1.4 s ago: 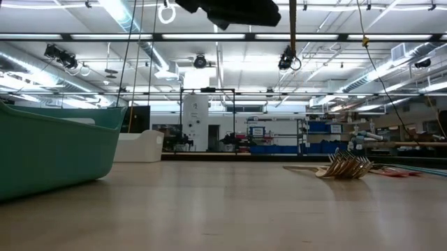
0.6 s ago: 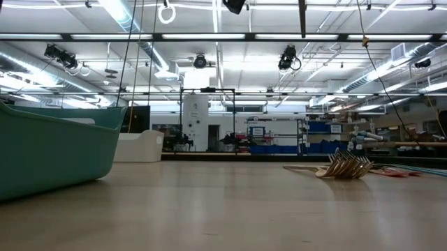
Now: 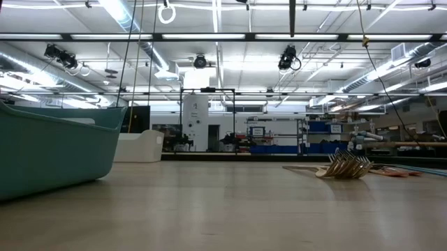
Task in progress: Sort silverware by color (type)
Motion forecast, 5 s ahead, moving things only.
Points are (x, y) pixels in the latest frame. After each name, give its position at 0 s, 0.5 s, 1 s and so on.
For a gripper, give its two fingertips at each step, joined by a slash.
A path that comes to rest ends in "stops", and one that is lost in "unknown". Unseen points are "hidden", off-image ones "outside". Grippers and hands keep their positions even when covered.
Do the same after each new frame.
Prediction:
gold fork: (293, 6) (246, 14) (200, 23) (163, 29) hidden hidden hidden hidden hidden hidden hidden
robot's left gripper: outside outside outside (158, 38)/(155, 39) (74, 34)/(69, 35) outside outside outside outside outside outside
robot's right gripper: outside outside outside (309, 0)/(292, 9) (304, 17)/(288, 24) (299, 15)/(285, 23) (296, 11)/(283, 19) (293, 7)/(280, 16) (291, 4)/(278, 13) stops

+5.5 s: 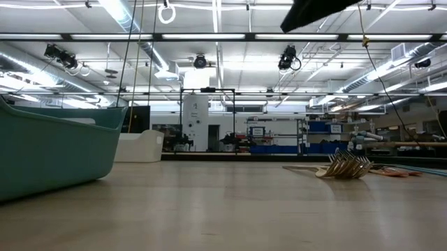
gold fork: (338, 167) (338, 167) (338, 167) (338, 167) (338, 167) (336, 167) (330, 153) (320, 131) (313, 82) (299, 37) (286, 10)
robot's left gripper: outside outside (53, 77)/(21, 81) (59, 77)/(30, 82) (47, 69)/(13, 75) (49, 65)/(17, 71) (50, 65)/(18, 70) (82, 61)/(57, 68) (146, 49)/(124, 58) (205, 36)/(187, 42) outside
robot's right gripper: (298, 22)/(284, 30) (338, 86)/(317, 87) (358, 142)/(335, 139) (345, 160)/(332, 158) (341, 163)/(328, 161) (343, 175)/(336, 174) (338, 171)/(335, 170) (323, 143)/(321, 142) (313, 109)/(310, 108) (294, 43)/(291, 42) outside

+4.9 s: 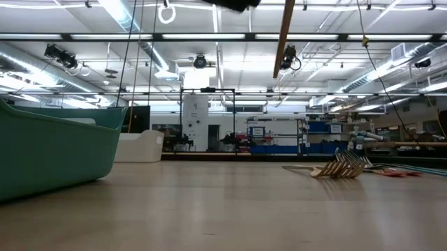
gold fork: (288, 13) (280, 5) (275, 5) (249, 8) (209, 10) (113, 14) (36, 17) hidden hidden hidden hidden
robot's left gripper: outside/(243, 4) outside outside outside outside (125, 0)/(120, 1) (17, 21)/(9, 21) outside outside outside outside
robot's right gripper: outside outside outside outside outside (311, 31)/(289, 22) (303, 41)/(283, 33) (302, 43)/(282, 34) (296, 46)/(278, 38) (294, 39)/(276, 32) (290, 35)/(272, 29)

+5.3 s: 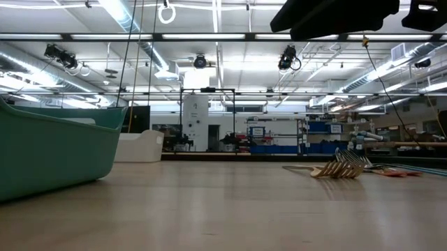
teal plastic caddy: (47, 146) (47, 146) (47, 146) (47, 146) (47, 146) (47, 146) (49, 144) (53, 136) stops
robot's right gripper: (290, 34)/(272, 28) (289, 34)/(272, 28) (286, 34)/(269, 29) (286, 28)/(268, 23) (286, 28)/(268, 23) (286, 27)/(268, 23) (286, 27)/(268, 23) (285, 26)/(267, 21) (282, 21)/(265, 17) stops

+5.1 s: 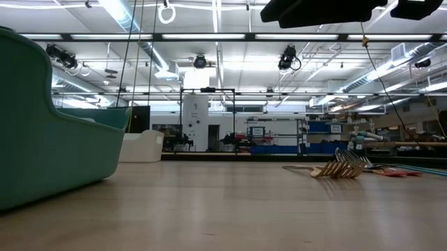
gold fork: (316, 170) (316, 170) (316, 170) (316, 170) (316, 170) (316, 170) (316, 170) (315, 170) (313, 170) (308, 161) (280, 115)
robot's left gripper: outside outside (14, 63)/outside (41, 56)/(15, 60) (50, 58)/(25, 63) (67, 59)/(44, 64) (65, 57)/(41, 61) (65, 56)/(41, 61) (65, 56)/(40, 61) (65, 56)/(41, 60) (87, 44)/(64, 47)
robot's right gripper: (280, 21)/(263, 17) (279, 21)/(262, 17) (284, 57)/(270, 55) (304, 111)/(290, 107) (337, 132)/(322, 127) (326, 152)/(310, 146) (312, 160)/(297, 153) (314, 167)/(301, 162) (312, 176)/(302, 171) (307, 175)/(307, 175) (275, 150)/(275, 150)

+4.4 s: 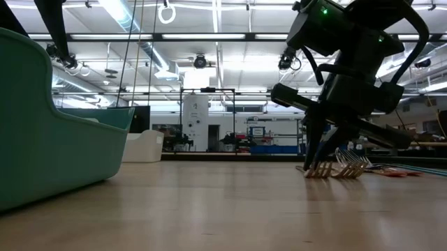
gold fork: (314, 170) (286, 124) (258, 78) (235, 41) (220, 17) (213, 11) (204, 11) (175, 14) (104, 15) (40, 17) hidden
robot's left gripper: (65, 56)/(41, 60) (77, 43)/(53, 46) (132, 36)/(114, 42) (182, 30)/(157, 34) (228, 1)/outside outside outside (189, 4)/(186, 4) (109, 9)/(105, 10) (33, 38)/(25, 39) outside
robot's right gripper: (310, 177)/(310, 177) (283, 158)/(283, 158) (249, 99)/(248, 99) (231, 2)/(231, 2) outside outside outside outside (232, 10)/(227, 3) (232, 16)/(228, 11) (236, 34)/(231, 32)

